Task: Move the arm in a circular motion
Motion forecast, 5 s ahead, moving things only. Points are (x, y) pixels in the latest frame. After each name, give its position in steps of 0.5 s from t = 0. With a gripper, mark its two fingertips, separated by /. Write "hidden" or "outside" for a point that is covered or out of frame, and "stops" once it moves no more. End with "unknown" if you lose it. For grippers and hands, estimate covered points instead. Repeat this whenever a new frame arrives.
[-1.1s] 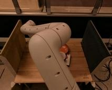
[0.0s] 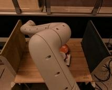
robot's right gripper: (37, 51)/(45, 43) (37, 51)/(45, 43) (37, 51)/(45, 43) (39, 50)/(47, 42) (45, 44)/(55, 39) (46, 43)/(57, 39) (53, 39)/(64, 36) (48, 38)/(58, 35) (37, 46)/(47, 41) (46, 47)/(57, 42) (57, 41)/(68, 37)

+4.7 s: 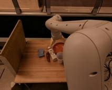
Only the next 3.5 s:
robot's right gripper: (53, 45)/(64, 41) (55, 39)/(66, 34) (44, 41)/(54, 36) (42, 48)/(53, 43) (52, 48)/(64, 44) (55, 41)/(67, 37) (42, 42)/(52, 36) (33, 48)/(43, 41)

